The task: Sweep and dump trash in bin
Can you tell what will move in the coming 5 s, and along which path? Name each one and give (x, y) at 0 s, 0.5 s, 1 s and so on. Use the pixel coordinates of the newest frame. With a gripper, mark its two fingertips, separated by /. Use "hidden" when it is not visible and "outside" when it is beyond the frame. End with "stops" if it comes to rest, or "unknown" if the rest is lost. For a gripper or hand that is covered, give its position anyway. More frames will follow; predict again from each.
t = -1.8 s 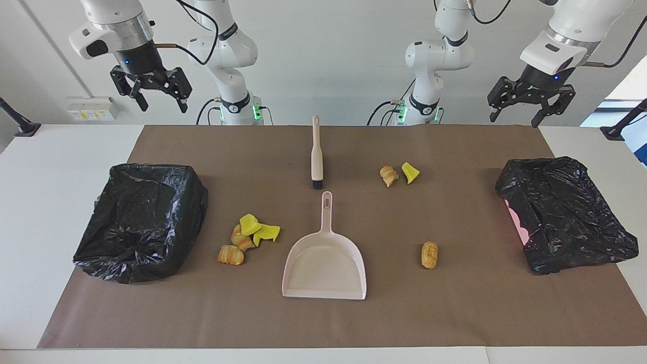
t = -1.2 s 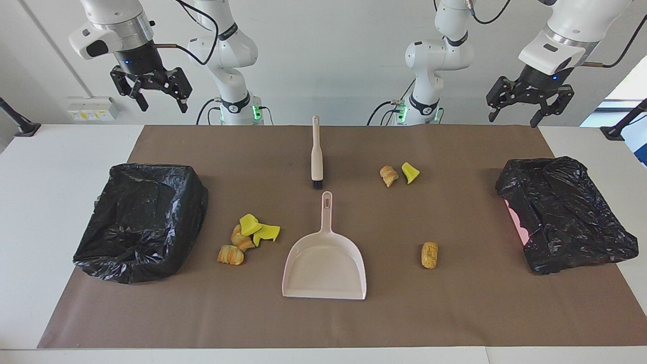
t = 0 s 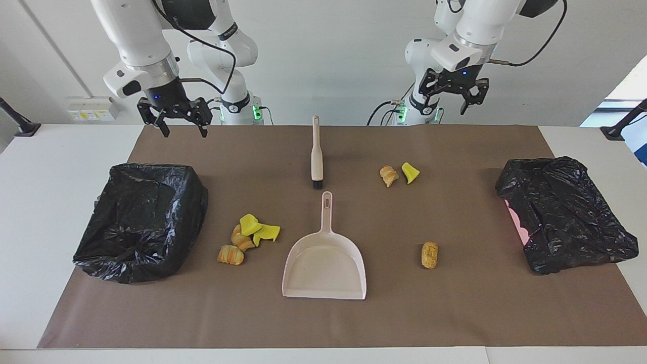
pink dustpan: (325, 259) (325, 259) (325, 259) (325, 259) (325, 259) (328, 261) (314, 250) (301, 218) (316, 202) (329, 197) (336, 195)
beige hand brush: (316, 156) (316, 156) (316, 156) hidden hidden hidden (351, 151) (375, 147) (409, 146) (416, 149) (405, 154)
robot's left gripper: (428, 107)/(462, 113) (361, 109)/(390, 113) (329, 114)/(355, 118) (308, 128)/(332, 132) (308, 131)/(328, 134) (315, 136)/(323, 137) (331, 130)/(337, 130) (364, 121)/(371, 119) (387, 123)/(393, 119) (395, 128)/(400, 125) (380, 134)/(385, 131)
robot's right gripper: (168, 134)/(203, 134) (210, 184)/(243, 183) (275, 215)/(305, 215) (308, 221)/(338, 222) (311, 220)/(341, 220) (320, 223)/(331, 223) (297, 220)/(307, 217) (261, 185)/(269, 178) (273, 190)/(277, 181) (295, 190)/(296, 182) (304, 191)/(306, 183)

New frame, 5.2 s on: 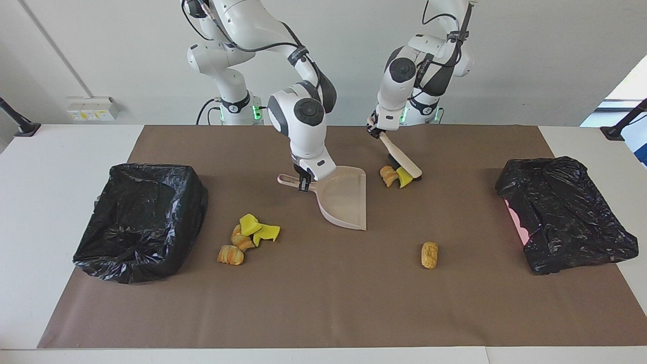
pink dustpan: (339, 195) (339, 195) (339, 195) (341, 198) (346, 204) (360, 218) (364, 219) (362, 215) (356, 209) (356, 209) (338, 207)
beige hand brush: (400, 156) (383, 171) (358, 179) (375, 184) (421, 210) (454, 248) (436, 245) (416, 225) (396, 212) (405, 197) (408, 187)
small croissant piece: (389, 176) (370, 184) (338, 193) (334, 193) (341, 198) (355, 211) (358, 212) (357, 208) (351, 201) (350, 201) (333, 199)
yellow sponge wedge: (404, 177) (386, 193) (349, 204) (344, 206) (353, 212) (366, 227) (369, 228) (366, 224) (359, 217) (353, 218) (332, 216)
oval bread roll: (430, 255) (430, 255) (430, 255) (430, 255) (430, 255) (429, 254) (421, 248) (401, 228) (383, 217) (372, 217) (349, 215)
robot's left gripper: (375, 138)/(380, 135) (361, 151)/(366, 148) (345, 154)/(351, 153) (363, 149)/(370, 149) (417, 178)/(425, 178) (453, 218)/(462, 220) (447, 213)/(454, 217) (426, 194)/(433, 198) (400, 182)/(406, 186) (405, 161)/(412, 164) (413, 160)/(420, 161)
robot's right gripper: (305, 191)/(306, 183) (305, 191)/(306, 183) (305, 191)/(306, 183) (305, 190)/(307, 183) (309, 192)/(312, 185) (325, 206)/(328, 199) (327, 206)/(330, 199) (324, 201)/(327, 194) (320, 196)/(323, 189) (320, 196)/(323, 189) (307, 195)/(311, 187)

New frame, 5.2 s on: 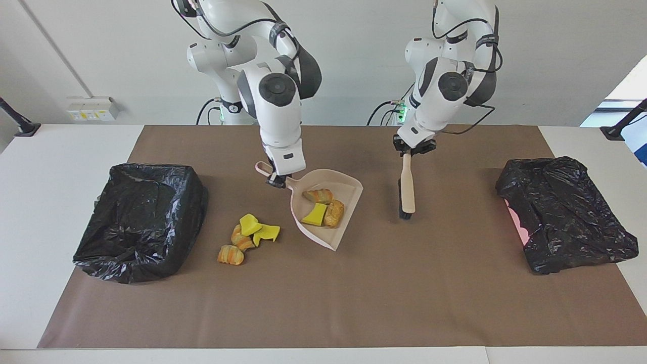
pink dustpan: (321, 204) (249, 195) (171, 186) (121, 183) (109, 181) (103, 172) (120, 153) (201, 162) (261, 187) (310, 224) (346, 247)
beige hand brush: (406, 184) (367, 158) (348, 145) (346, 141) (346, 141) (346, 141) (346, 141) (346, 141) (346, 141) (346, 141) hidden
small croissant piece: (317, 196) (246, 184) (171, 177) (122, 175) (135, 178) (150, 181) (159, 180) stops
yellow sponge wedge: (314, 214) (240, 205) (161, 197) (115, 194) (125, 196) (133, 202) (132, 210) stops
oval bread roll: (334, 213) (260, 202) (183, 195) (136, 192) (149, 194) (160, 196) stops
robot's left gripper: (400, 156)/(407, 157) (360, 135)/(367, 135) (341, 125)/(347, 125) (338, 123)/(346, 123) (333, 129)/(357, 130) (364, 143)/(393, 147) (436, 117)/(472, 123) (476, 104)/(515, 109) (487, 104)/(526, 110) (495, 103)/(533, 108) (498, 104)/(537, 108)
robot's right gripper: (281, 186)/(286, 178) (207, 176)/(214, 168) (128, 170)/(134, 161) (67, 165)/(73, 157) (56, 167)/(59, 157) (53, 159)/(55, 148) (63, 123)/(68, 113) (165, 126)/(175, 121) (253, 148)/(263, 147) (311, 183)/(321, 184) (345, 206)/(355, 207)

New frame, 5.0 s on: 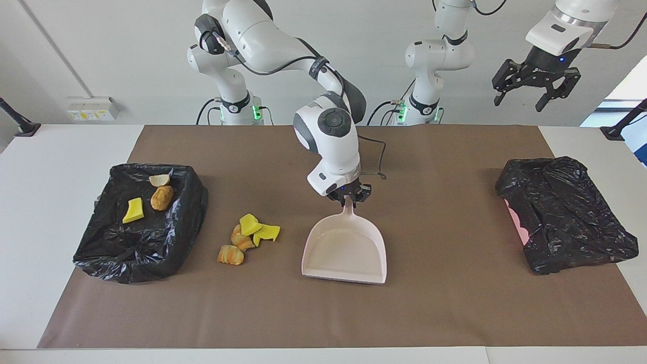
beige hand brush: hidden hidden hidden (346, 141) (346, 141) (346, 141) (346, 141) (343, 141) (328, 142) (285, 159) (243, 189)
robot's left gripper: (498, 104)/(537, 109) (497, 103)/(536, 108) (496, 102)/(534, 107) (496, 104)/(535, 109) (453, 145)/(491, 153) (381, 182)/(414, 189) (346, 210)/(376, 215) (339, 213)/(365, 216) (352, 217)/(361, 218) (361, 213)/(371, 214) (370, 206)/(377, 211)
robot's right gripper: (343, 205)/(353, 206) (347, 213)/(356, 213) (339, 206)/(366, 207) (337, 163)/(364, 162) (332, 121)/(356, 119) (330, 122)/(352, 120) (332, 122)/(353, 120) (340, 122)/(347, 121) (326, 117)/(332, 117) (284, 131)/(291, 131) (239, 156)/(247, 156)

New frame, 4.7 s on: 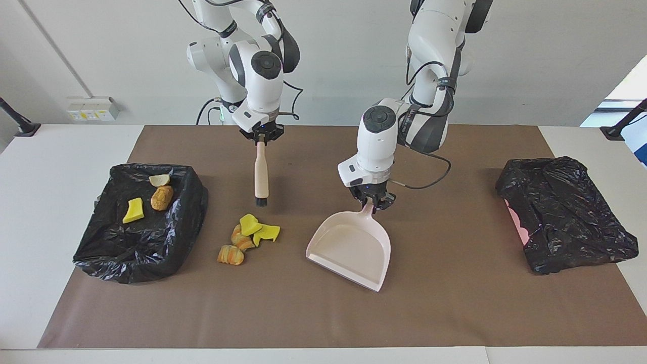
pink dustpan: (352, 247) (336, 231) (325, 220) (325, 216) (325, 215) (325, 215) (329, 217) (349, 220) (421, 213) (529, 202) (598, 184)
beige hand brush: (261, 172) (227, 203) (214, 228) (239, 233) (282, 227) (305, 219) (296, 197) (285, 176) (310, 160) (318, 161) (321, 162)
yellow sponge scrap: (250, 223) (250, 223) (252, 223) (262, 219) (293, 208) (315, 204) (323, 207) (343, 209) (414, 201) (521, 188) (583, 171)
yellow sponge scrap: (267, 234) (267, 234) (270, 231) (281, 221) (306, 204) (325, 201) (334, 203) (354, 205) (427, 199) (533, 189) (595, 174)
striped croissant piece: (242, 239) (242, 239) (245, 238) (261, 236) (301, 228) (325, 225) (332, 225) (353, 229) (423, 223) (535, 211) (601, 192)
striped croissant piece: (231, 255) (231, 255) (236, 254) (257, 252) (299, 248) (320, 242) (323, 241) (342, 244) (411, 238) (526, 228) (593, 209)
robot's left gripper: (364, 209)/(373, 213) (368, 203)/(373, 210) (353, 197)/(358, 204) (354, 195)/(358, 202) (353, 192)/(357, 199) (354, 194)/(359, 201) (358, 198)/(362, 205) (380, 203)/(384, 211) (465, 198)/(470, 206) (574, 183)/(583, 190) (643, 157)/outside
robot's right gripper: (260, 143)/(267, 143) (217, 169)/(225, 169) (197, 198)/(206, 197) (225, 203)/(233, 201) (272, 196)/(280, 194) (299, 187)/(306, 185) (285, 163)/(292, 160) (282, 141)/(290, 140) (309, 130)/(316, 130) (317, 136)/(324, 136) (317, 138)/(324, 138)

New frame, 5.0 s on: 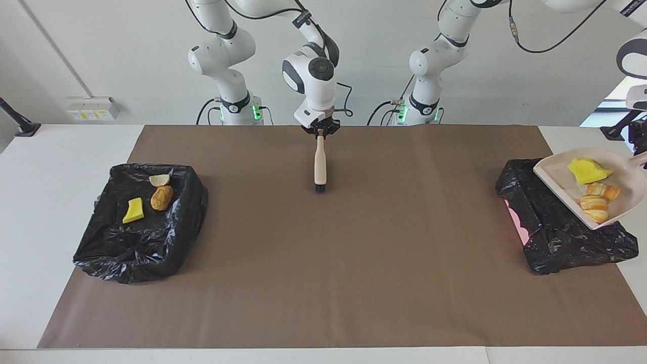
pink dustpan: (596, 184) (610, 183) (626, 181) (619, 184) (565, 206) (487, 228) (414, 238) (366, 243) (346, 248) (340, 252) (336, 254)
yellow sponge scrap: (583, 171) (583, 173) (576, 179) hidden hidden (563, 186) stops
yellow sponge scrap: (597, 172) (577, 192) (560, 206) stops
striped croissant piece: (603, 191) (587, 197) (572, 203) (565, 206) stops
striped croissant piece: (594, 208) (578, 218) (565, 225) (562, 224) hidden hidden (562, 224) stops
robot's left gripper: (638, 160)/outside outside outside outside (595, 170)/(607, 176) (501, 190)/(513, 194) (411, 198)/(421, 200) (362, 203)/(372, 205) (335, 214)/(344, 215) (332, 218)/(342, 219) (327, 215)/(356, 215)
robot's right gripper: (317, 138)/(324, 138) (321, 141)/(328, 141) (318, 141)/(332, 141) (313, 148)/(338, 147) (279, 159)/(308, 161) (232, 144)/(265, 148) (199, 127)/(233, 132) (157, 116)/(189, 124) (130, 114)/(165, 118) (140, 119)/(175, 122) (155, 118)/(189, 122)

